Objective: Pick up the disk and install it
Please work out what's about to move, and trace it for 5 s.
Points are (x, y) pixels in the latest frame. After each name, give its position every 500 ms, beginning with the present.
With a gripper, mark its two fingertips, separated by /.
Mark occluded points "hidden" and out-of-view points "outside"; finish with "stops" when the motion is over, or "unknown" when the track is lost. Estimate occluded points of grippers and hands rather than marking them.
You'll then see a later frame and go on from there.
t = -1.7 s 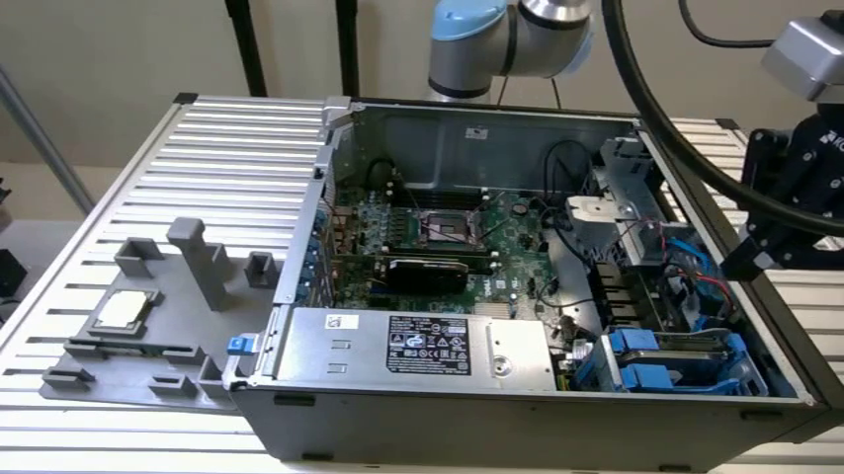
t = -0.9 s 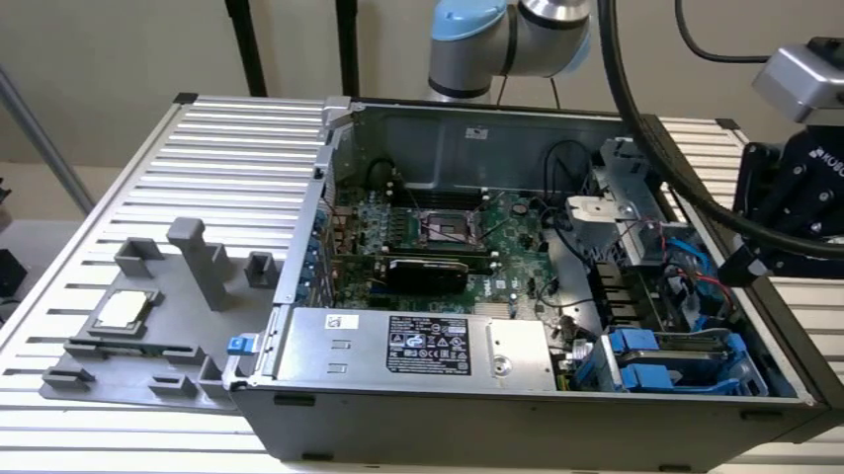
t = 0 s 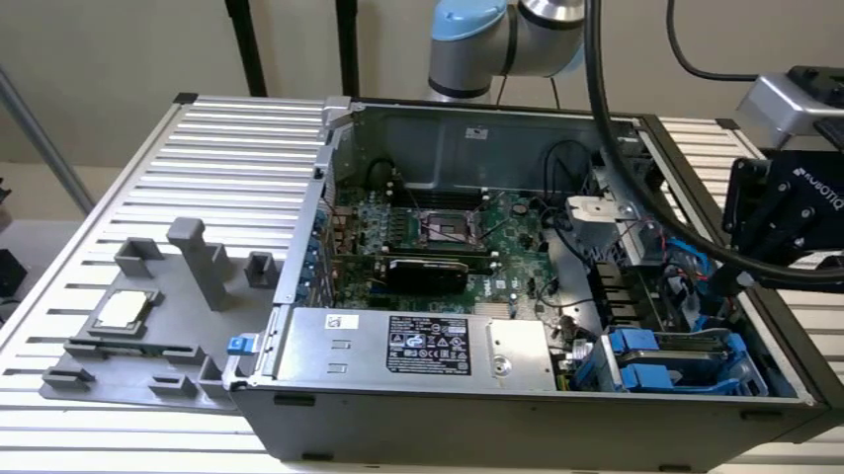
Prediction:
gripper: (733, 286)/(733, 286) (729, 293)/(729, 293) (724, 299)/(724, 299) (704, 255)/(755, 337) (692, 255)/(742, 337) (689, 259)/(738, 342) (703, 268)/(757, 355) (721, 277)/(779, 367) (726, 280)/(784, 371) (723, 275)/(779, 366) (719, 270)/(773, 361)

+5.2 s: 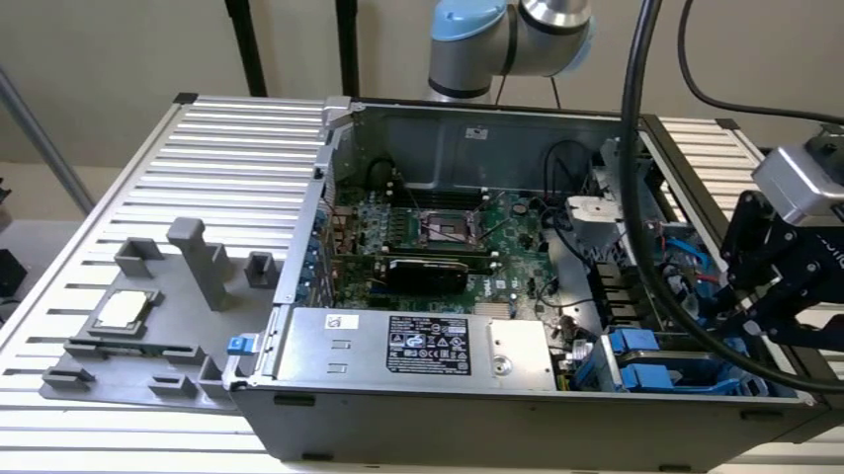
gripper: (719, 269)/(772, 360) (719, 267)/(774, 358) (723, 261)/(780, 353) (721, 262)/(782, 353) (721, 263)/(783, 355) (724, 265)/(787, 356) (724, 266)/(787, 357) (742, 316)/(742, 316) (740, 316)/(740, 316) (727, 316)/(727, 316) (710, 316)/(710, 316)

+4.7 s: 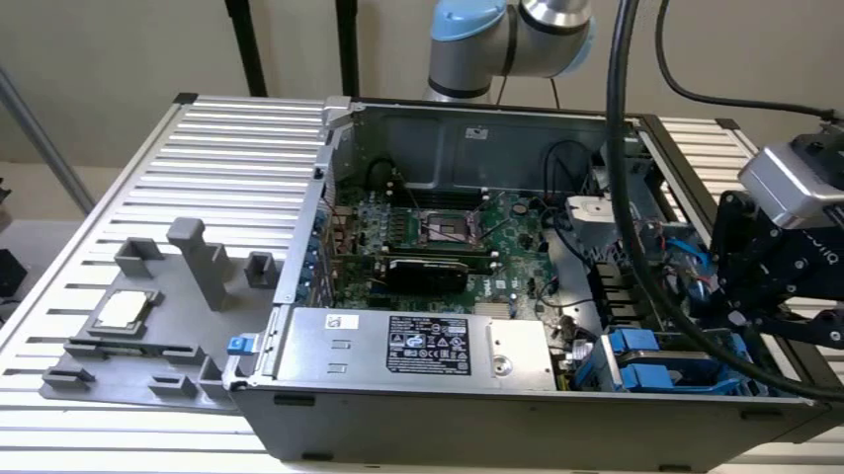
gripper: (721, 316)/(721, 316) (705, 316)/(705, 316) (708, 317)/(708, 317) (712, 318)/(712, 318) (715, 319)/(715, 319) (717, 322)/(717, 322) (715, 325)/(715, 325) (714, 327)/(714, 327) stops

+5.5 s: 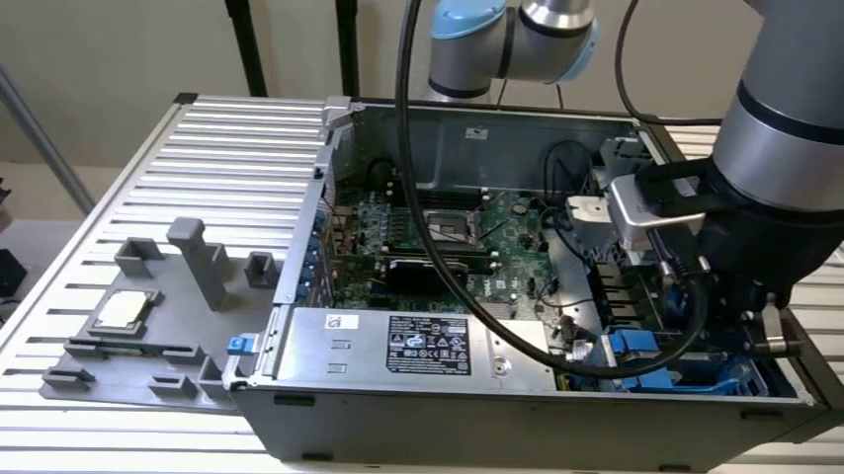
gripper: (705, 331)/(705, 331) (704, 329)/(704, 329) (704, 327)/(704, 327) (704, 330)/(704, 330) (706, 332)/(706, 332) (706, 333)/(706, 333) (697, 307)/(721, 355) (695, 277)/(743, 364) (708, 260)/(760, 349) (711, 250)/(764, 339) (694, 249)/(745, 338)

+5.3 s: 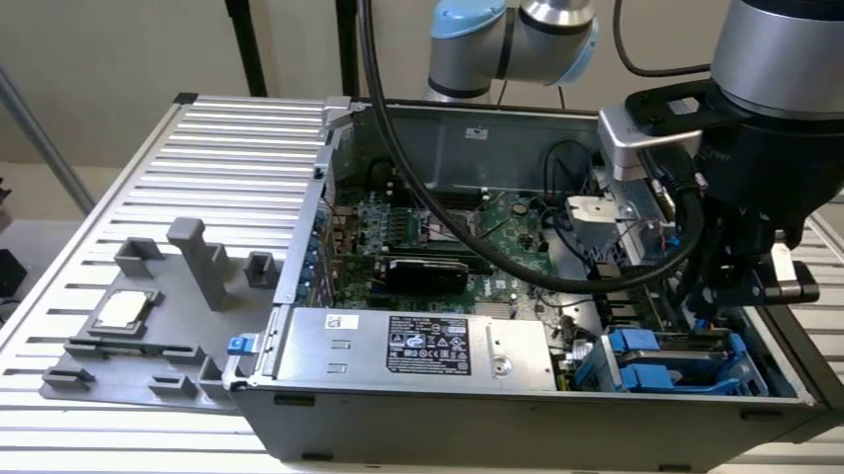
gripper: (691, 246)/(740, 334) (691, 244)/(739, 330) (692, 246)/(738, 332) (693, 249)/(738, 335) (693, 252)/(737, 338) (709, 302)/(709, 302) (708, 303)/(708, 303) (703, 307)/(703, 307) (696, 314)/(696, 314) (692, 321)/(692, 321) (689, 324)/(689, 324)

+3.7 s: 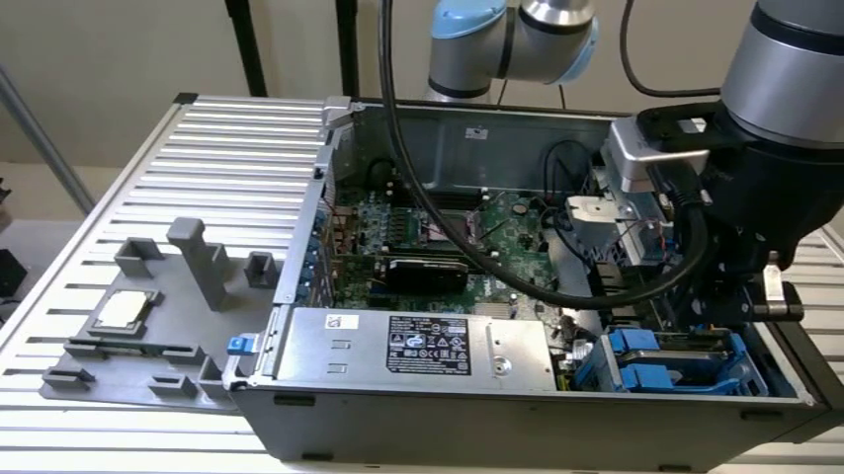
gripper: (700, 310)/(700, 310) (694, 317)/(694, 317) (690, 323)/(690, 323) stops

